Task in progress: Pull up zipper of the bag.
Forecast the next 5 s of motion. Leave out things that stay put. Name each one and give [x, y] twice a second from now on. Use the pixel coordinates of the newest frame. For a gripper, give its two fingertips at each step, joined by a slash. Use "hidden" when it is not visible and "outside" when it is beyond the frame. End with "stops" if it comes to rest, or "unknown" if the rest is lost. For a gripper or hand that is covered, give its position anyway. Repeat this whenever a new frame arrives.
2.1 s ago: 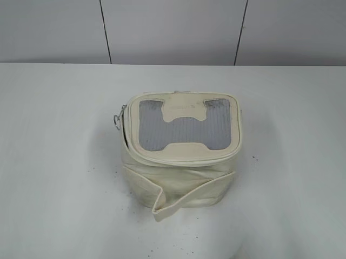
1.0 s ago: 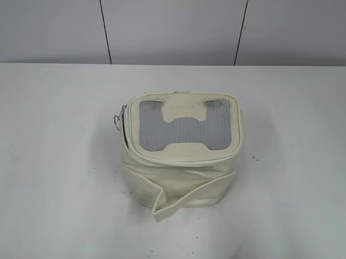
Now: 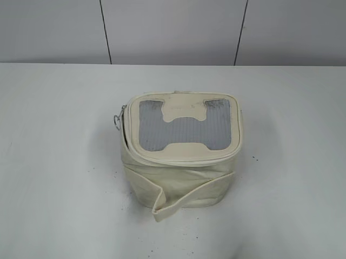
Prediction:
metal zipper pull with ring: [119, 118] [119, 118] [119, 118] [119, 118] [119, 117] [119, 116] [119, 115] [118, 114] [118, 113] [114, 126] [107, 150]
robot's left gripper: outside outside [61, 114]/[73, 113] [99, 114]/[109, 119] [107, 122]/[118, 128] [104, 120]/[114, 128] [103, 112]/[113, 127] [118, 103]/[124, 129] [128, 111]/[132, 126] [121, 135]/[121, 135] [106, 166]/[106, 166]
robot's right gripper: outside outside [234, 83]/[252, 70] [180, 75]/[192, 66] [146, 103]/[156, 93] [146, 106]/[155, 98] [152, 109]/[153, 108] [152, 109]/[153, 109] [153, 108]/[153, 107] [153, 105]/[154, 105] [154, 104]/[155, 104]

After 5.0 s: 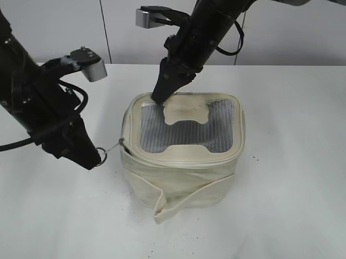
metal zipper pull with ring: [106, 152] [139, 171] hidden hidden [182, 183] [179, 182] [179, 182] [179, 182] [177, 183] [175, 185] [174, 187]
robot's left gripper: [105, 169]/[105, 169] [134, 199]/[134, 199] [199, 206]/[199, 206] [212, 197]/[212, 197] [193, 190]/[214, 201] [182, 110]/[202, 118] [180, 74]/[197, 81] [206, 96]/[220, 104] [218, 113]/[221, 115] [217, 115]/[218, 116] [215, 116]/[217, 117]
robot's right gripper: [154, 104]/[154, 103] [153, 104]/[154, 103] [154, 104]/[154, 103] [154, 104]/[155, 103] [153, 94]/[167, 88] [195, 60]/[213, 53] [264, 58]/[283, 56] [289, 111]/[308, 107] [267, 151]/[283, 147] [243, 146]/[254, 138] [222, 144]/[231, 134]

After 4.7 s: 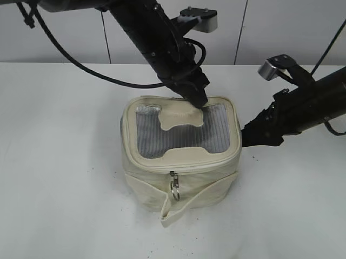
metal zipper pull with ring: hidden hidden hidden [240, 160] [218, 184] [188, 186] [182, 186] stops
robot's left gripper: [216, 115]/[218, 116] [215, 116]/[216, 117] [215, 117]/[216, 118] [215, 116]/[216, 117] [215, 117]/[216, 117] [215, 116]/[216, 117] [187, 100]/[196, 107] [111, 21]/[126, 29] outside outside outside
robot's right gripper: [234, 148]/[244, 139] [220, 138]/[223, 136] [239, 145]/[239, 145] [251, 174]/[252, 174] [202, 214]/[202, 214] [168, 210]/[170, 208] [220, 182]/[252, 163] [318, 149]/outside outside outside outside

